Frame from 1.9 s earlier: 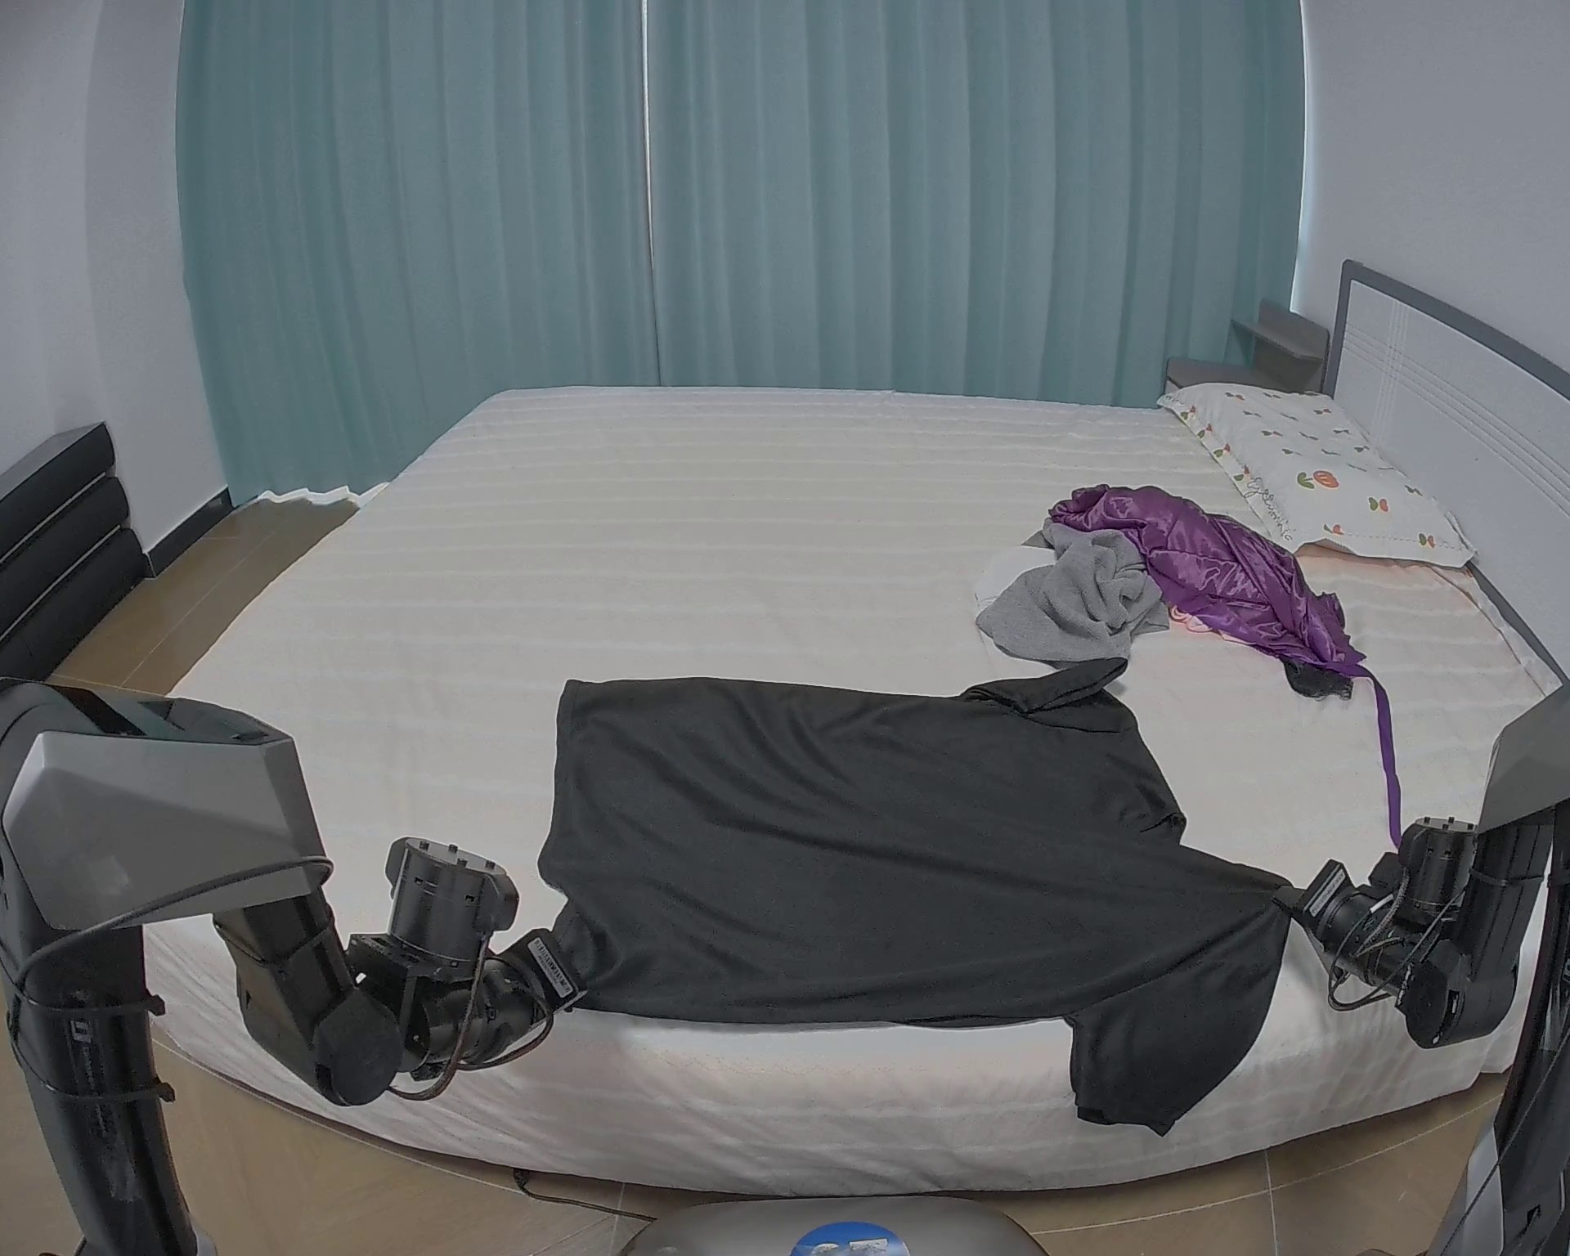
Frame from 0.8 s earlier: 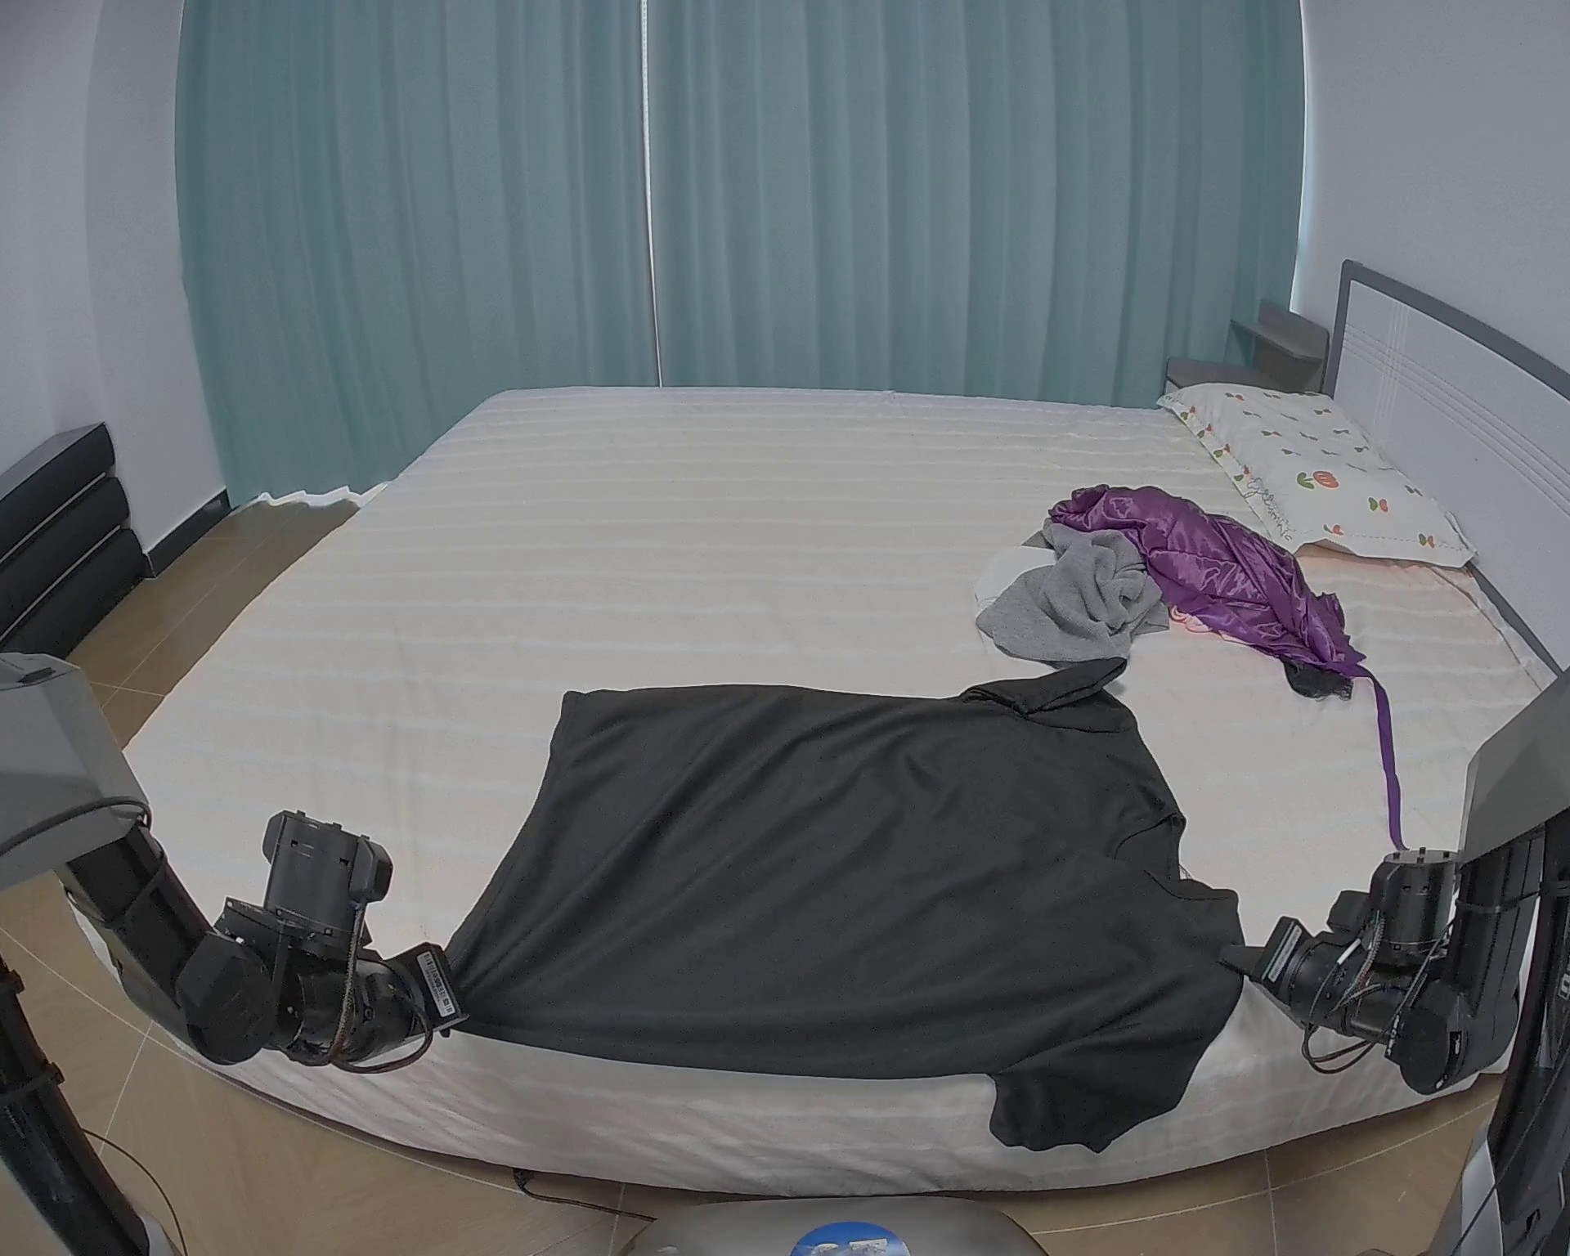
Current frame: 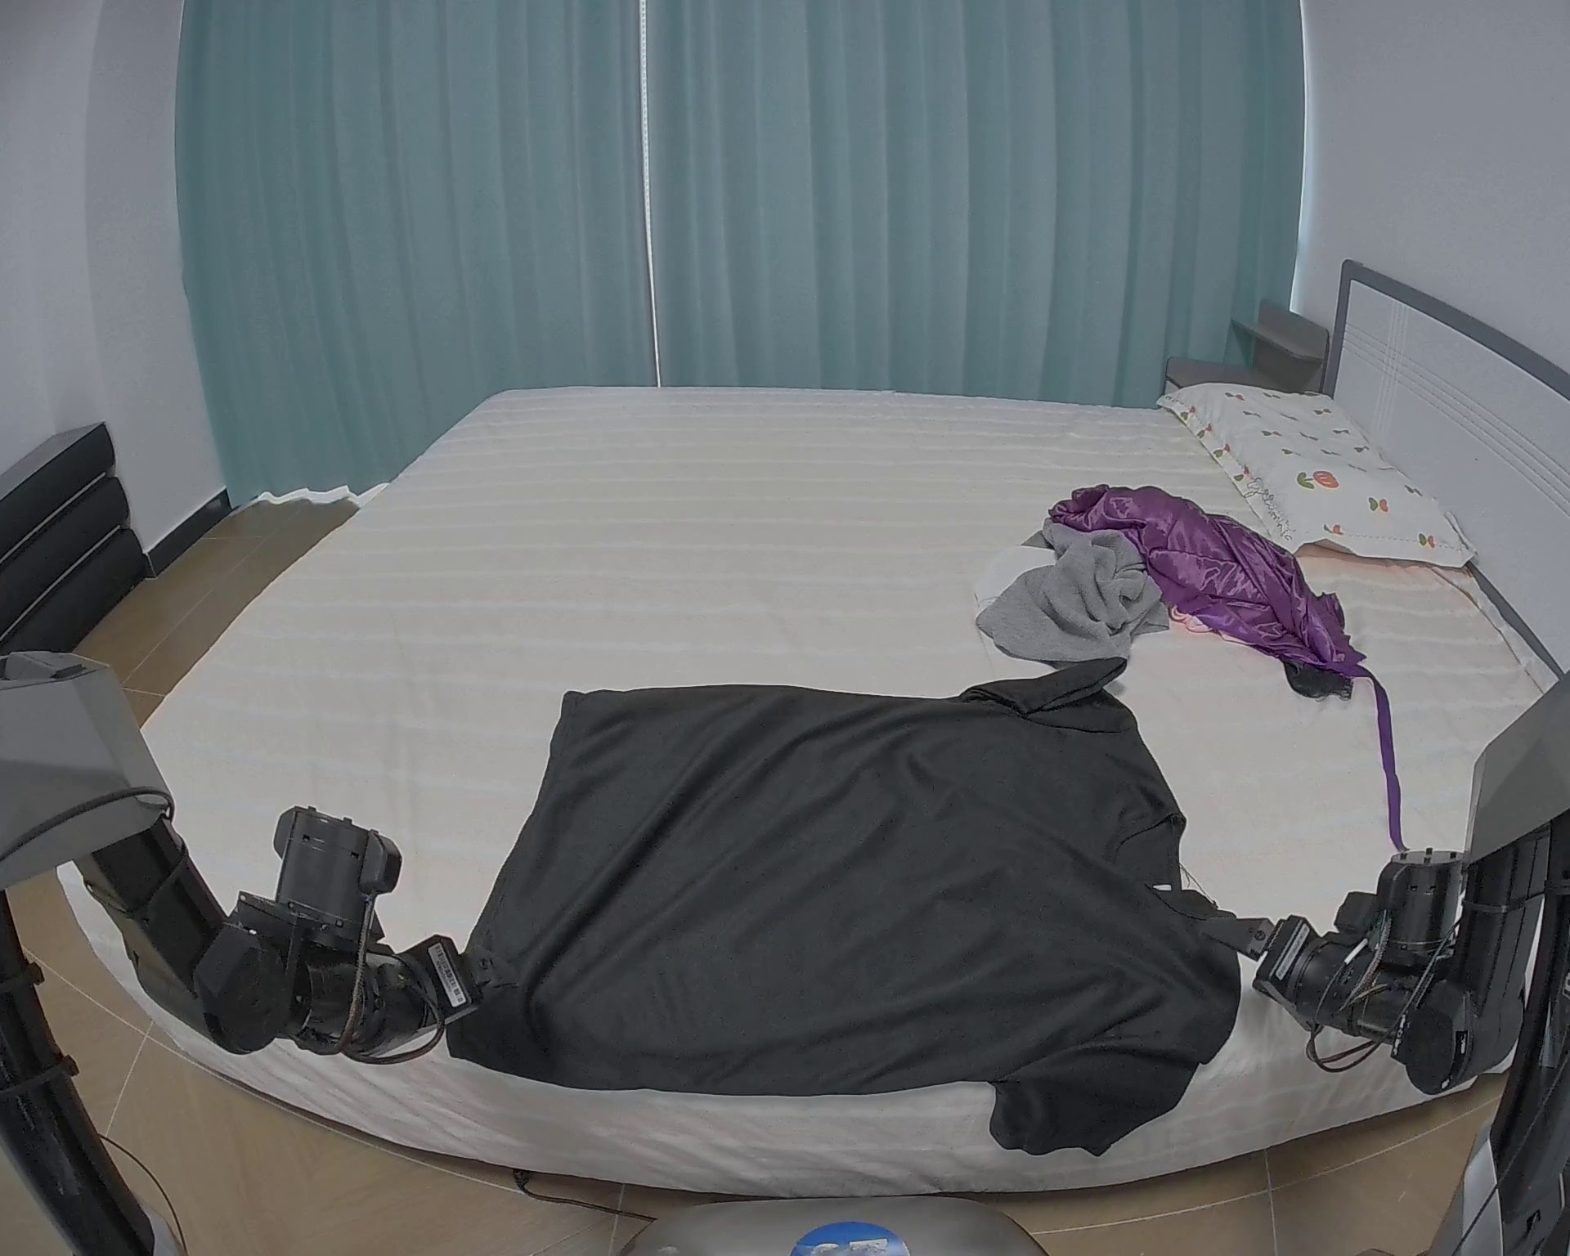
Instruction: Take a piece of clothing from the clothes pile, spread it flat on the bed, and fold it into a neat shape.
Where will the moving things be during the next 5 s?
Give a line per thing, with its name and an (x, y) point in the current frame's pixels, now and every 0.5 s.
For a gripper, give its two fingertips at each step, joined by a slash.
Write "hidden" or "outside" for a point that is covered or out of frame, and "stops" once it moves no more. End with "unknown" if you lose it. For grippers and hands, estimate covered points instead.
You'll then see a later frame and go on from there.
black T-shirt: (863, 900) (863, 900) (877, 927) (890, 953) (900, 974) (900, 974) (900, 974) (900, 974) (883, 971) (868, 966) (866, 964)
robot's left gripper: (413, 1024)/(509, 977) (426, 973)/(508, 901) (429, 970)/(511, 898) (444, 972)/(528, 901) (467, 890)/(546, 814) (526, 772)/(598, 701) (553, 781)/(623, 723) (584, 748)/(587, 745) (532, 718)/(536, 715) (505, 692)/(509, 689) (501, 686)/(504, 683)
robot's right gripper: (1207, 931)/(1257, 984) (1235, 867)/(1278, 928) (1234, 867)/(1276, 927) (1228, 874)/(1271, 934) (1226, 874)/(1269, 935) (1219, 877)/(1261, 939) (1211, 881)/(1254, 943) (1204, 879)/(1248, 941) (1189, 816)/(1234, 876) (1140, 725)/(1192, 786) (1090, 723)/(1148, 775)

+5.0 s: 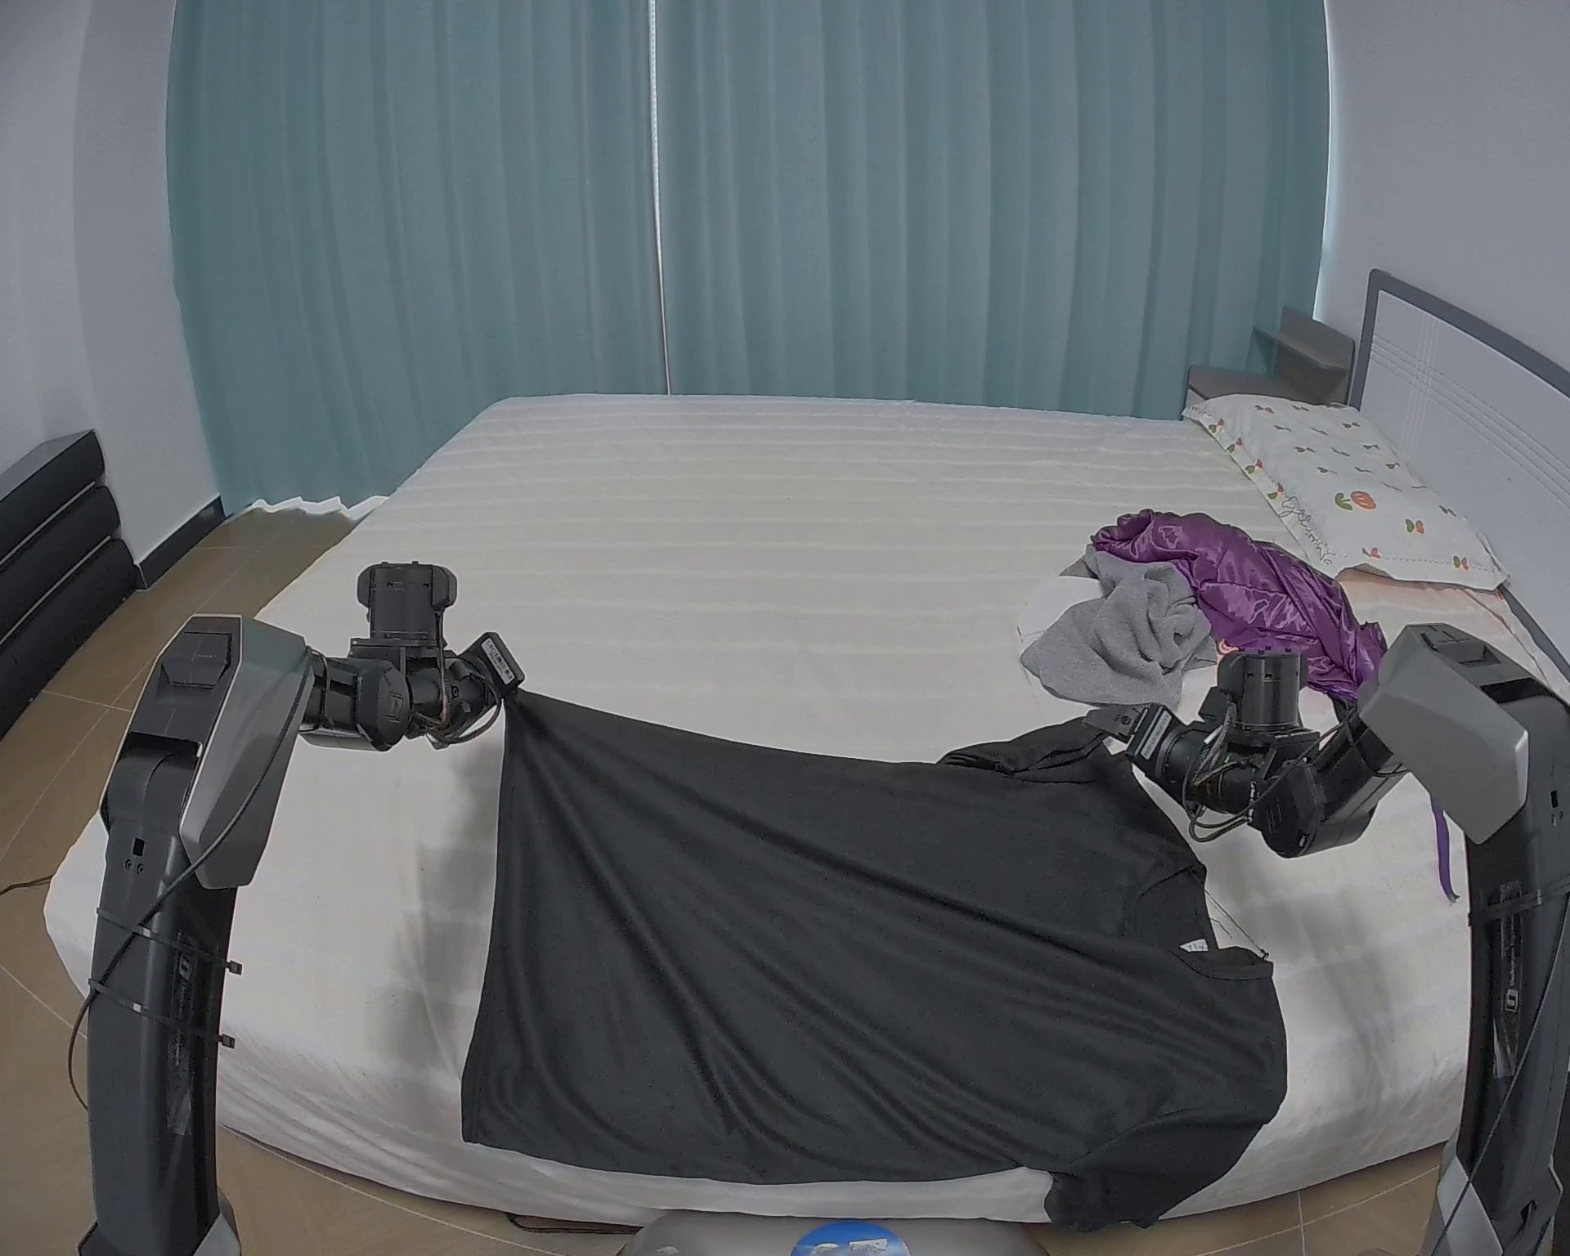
black T-shirt: (866, 964) (866, 964) (866, 949) (866, 910) (871, 913) (871, 931) stops
robot's left gripper: (501, 686)/(504, 683) (503, 695)/(506, 691) (504, 687)/(507, 683) (498, 648)/(501, 644) (517, 660)/(521, 657) (531, 691)/(535, 688) (516, 716)/(558, 681) (473, 728)/(539, 669) (424, 780)/(497, 711) (422, 901)/(497, 822) (445, 953)/(521, 876)
robot's right gripper: (1090, 723)/(1148, 775) (1076, 746)/(1112, 775) (1122, 712)/(1125, 716) (1156, 633)/(1159, 636) (1161, 628)/(1164, 631) (1144, 679)/(1148, 682) (1114, 685)/(1158, 727) (1138, 699)/(1192, 755) (1179, 768)/(1233, 831) (1193, 873)/(1242, 939) (1198, 896)/(1241, 964)

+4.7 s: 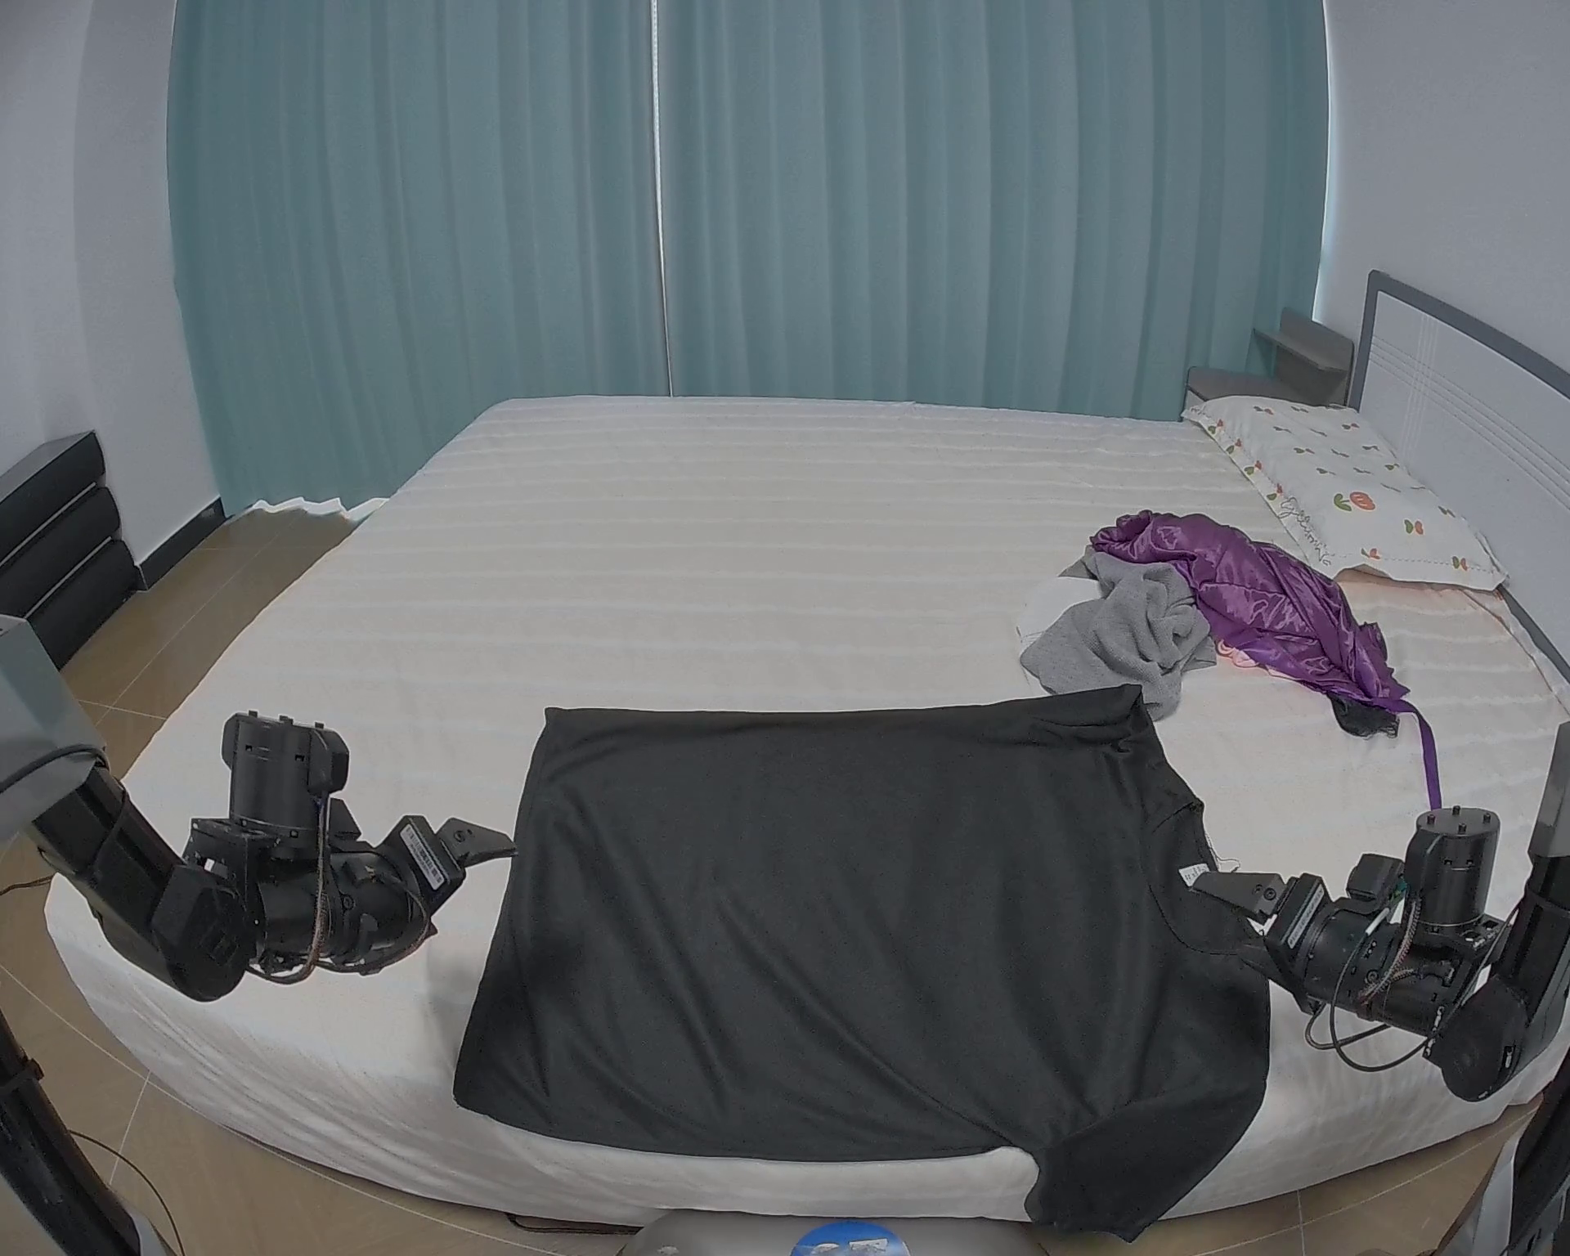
black T-shirt: (871, 939) (869, 924) (867, 911) (848, 907) (821, 914) (819, 907) (821, 892) stops
robot's left gripper: (431, 921)/(507, 844) (451, 960)/(528, 885) (461, 967)/(536, 888) (473, 969)/(548, 888) (470, 979)/(545, 899) (468, 988)/(543, 908) (441, 993)/(513, 914) (411, 1026)/(486, 960) (403, 1032)/(478, 979) (424, 1032)/(454, 1012) (426, 1043)/(431, 1041)
robot's right gripper: (1200, 884)/(1244, 951) (1197, 900)/(1240, 968) (1194, 906)/(1238, 973) (1192, 911)/(1236, 978) (1191, 913)/(1236, 980) stops

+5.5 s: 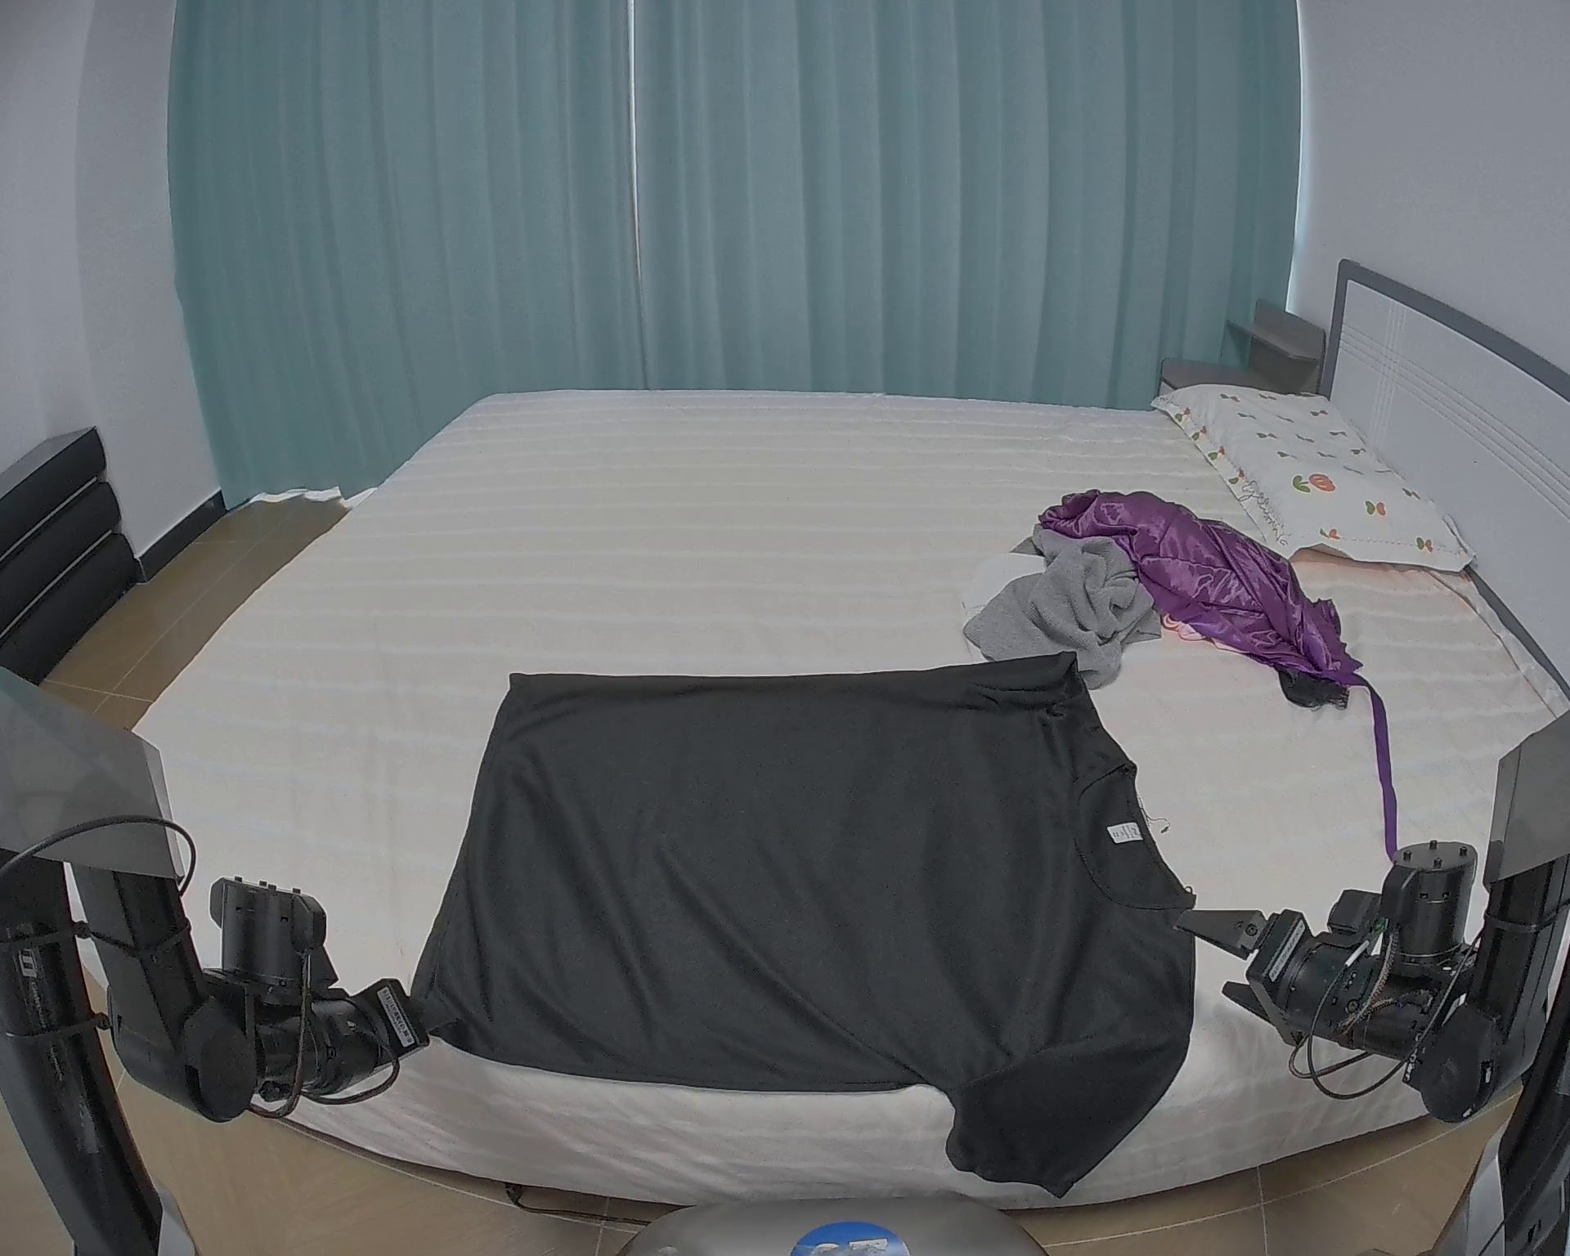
robot's left gripper: (398, 1040)/(448, 1014) (412, 1021)/(445, 999) (415, 1025)/(420, 1022) (413, 1036)/(417, 1033) (413, 1033)/(418, 1030) (414, 1034)/(419, 1031) (414, 1034)/(419, 1031) (414, 1033)/(419, 1031) (414, 1031)/(419, 1028) (395, 1038)/(437, 1013) (396, 1050)/(473, 1008)
robot's right gripper: (1184, 922)/(1228, 987) (1183, 923)/(1228, 988) (1184, 922)/(1228, 987) (1183, 935)/(1230, 997) (1161, 962)/(1212, 1021) (1151, 968)/(1194, 1017) (1181, 1001)/(1184, 1004) (1199, 1004)/(1201, 1007) (1167, 968)/(1217, 1025) stops

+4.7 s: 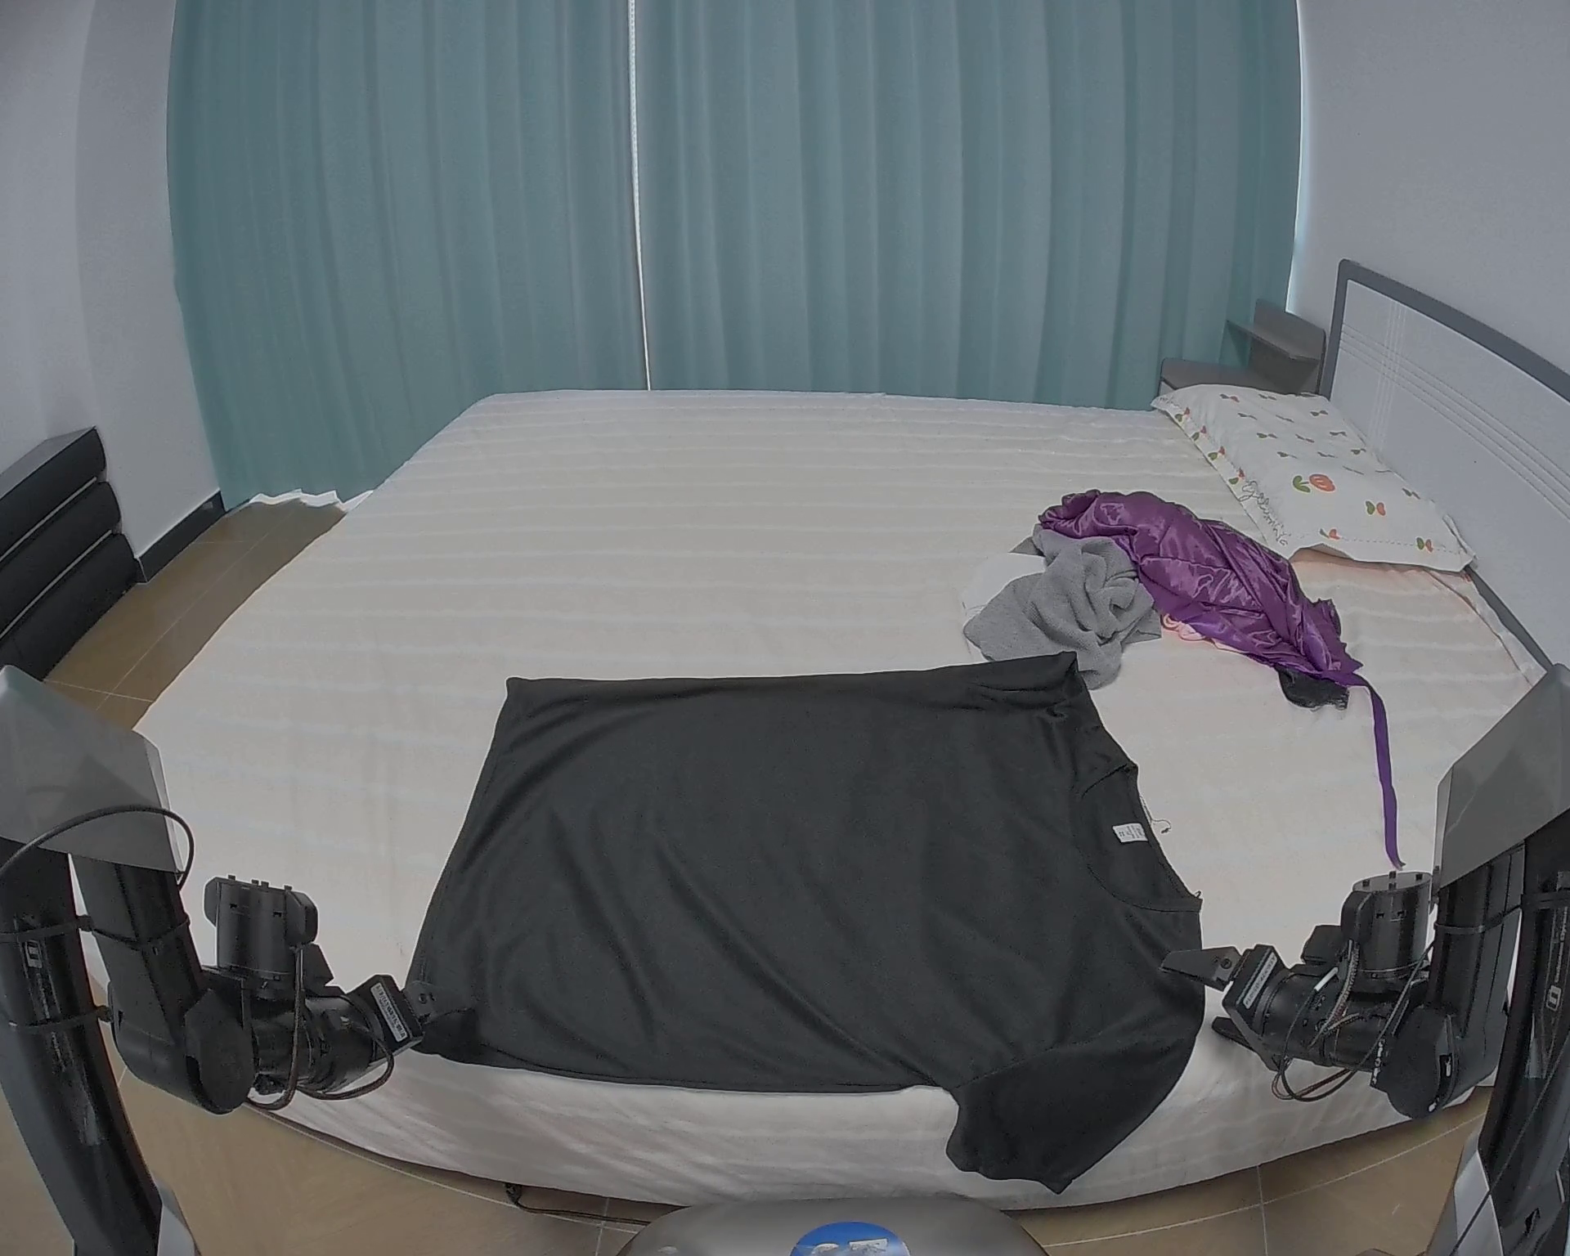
robot's left gripper: (382, 1048)/(458, 1000) (399, 1046)/(478, 1006) (426, 1034)/(467, 1015) (426, 1033)/(430, 1031) (407, 1009)/(411, 1007) stops
robot's right gripper: (1172, 965)/(1221, 1026) (1173, 964)/(1221, 1026) (1172, 964)/(1220, 1025) (1173, 966)/(1221, 1027) (1163, 950)/(1205, 1001) (1175, 942)/(1178, 946) (1166, 873)/(1169, 877) (1144, 827)/(1184, 879) (1165, 877)/(1210, 925) (1111, 976)/(1162, 1009) (1092, 978)/(1146, 1010)

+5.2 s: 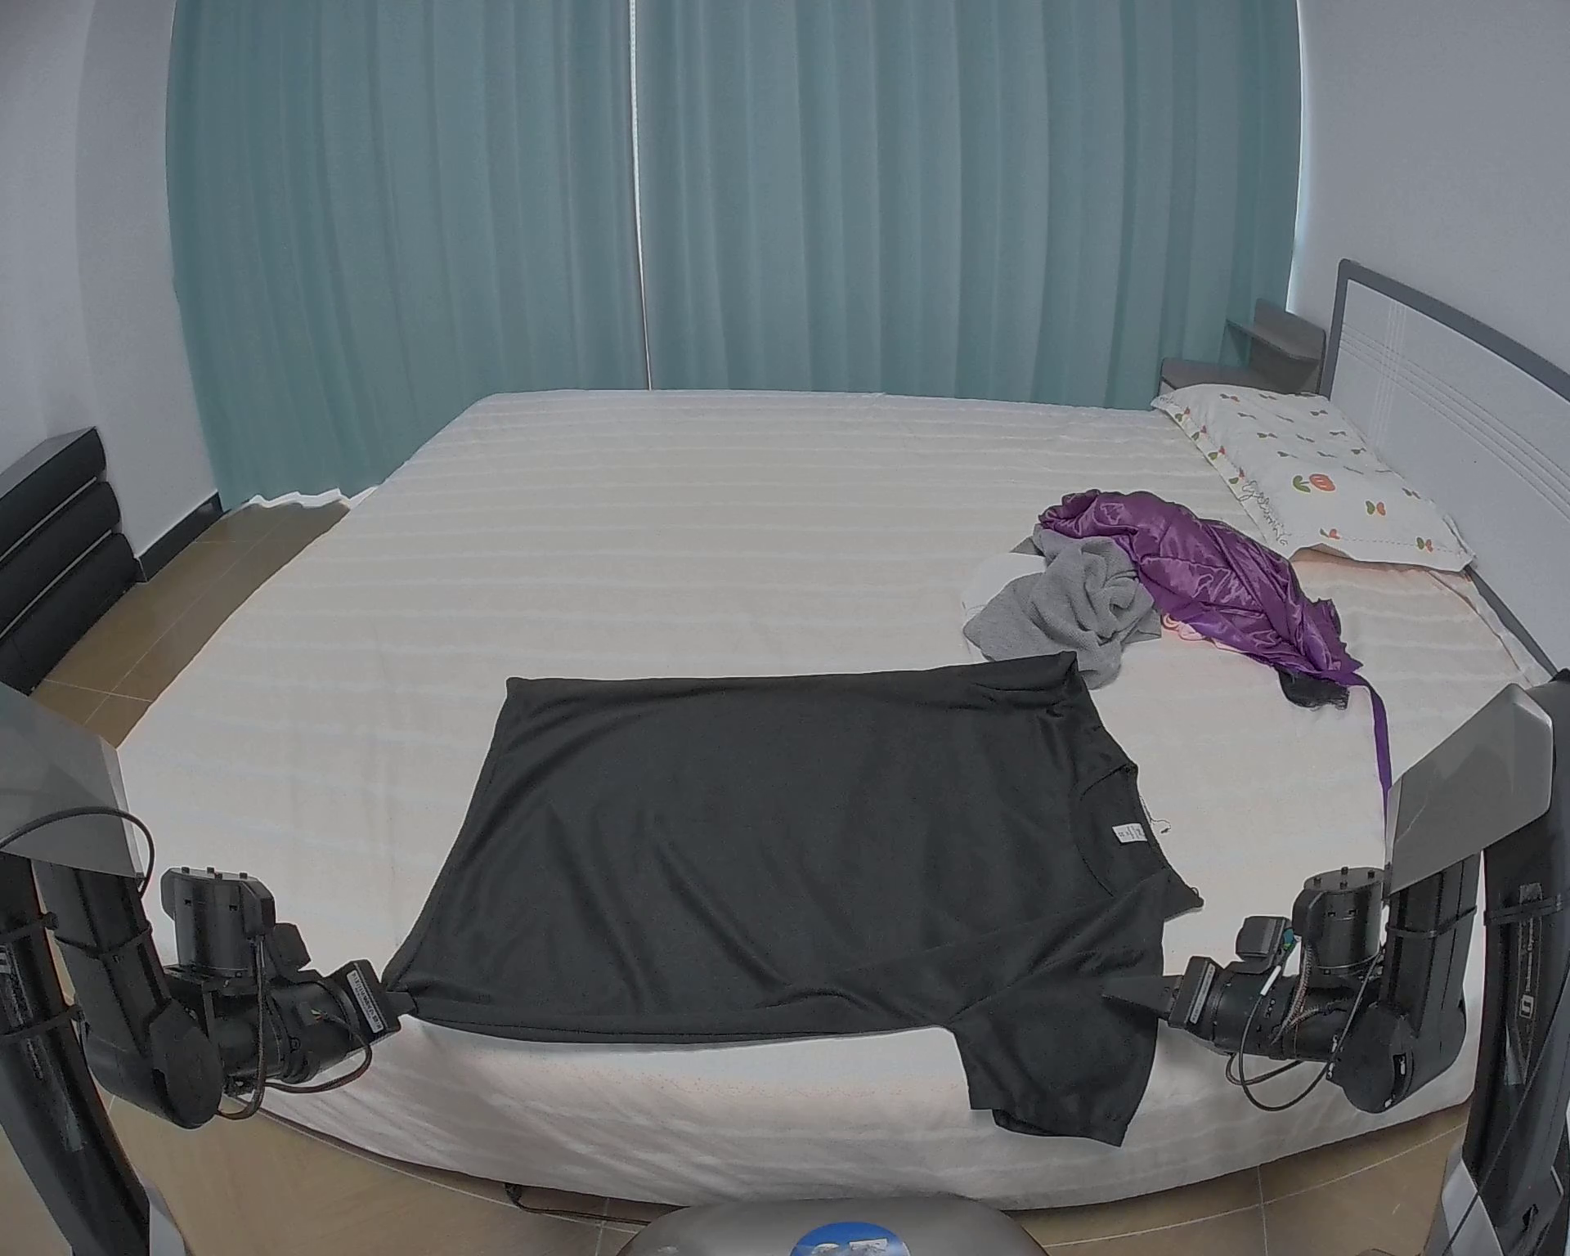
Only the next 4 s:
black T-shirt: (815, 868) (817, 868) (819, 871) (821, 882) (824, 892) (827, 903) (829, 915) (832, 932) (832, 943)
robot's left gripper: (403, 1002)/(408, 999) (401, 1001)/(405, 999) (391, 993)/(395, 990) (389, 1010)/(393, 1008) (387, 1035)/(392, 1033) (383, 1051)/(388, 1049) (378, 1058)/(383, 1056) (374, 1080)/(380, 1079) (366, 1103)/(372, 1102)
robot's right gripper: (1109, 986)/(1139, 1004) (1156, 1002)/(1159, 1004) (1187, 1001)/(1190, 1003) (1194, 1043)/(1198, 1044) (1205, 1067)/(1208, 1068) (1226, 1072)/(1229, 1073) (1237, 1085)/(1240, 1085) (1248, 1105)/(1251, 1106) (1258, 1116)/(1262, 1116)

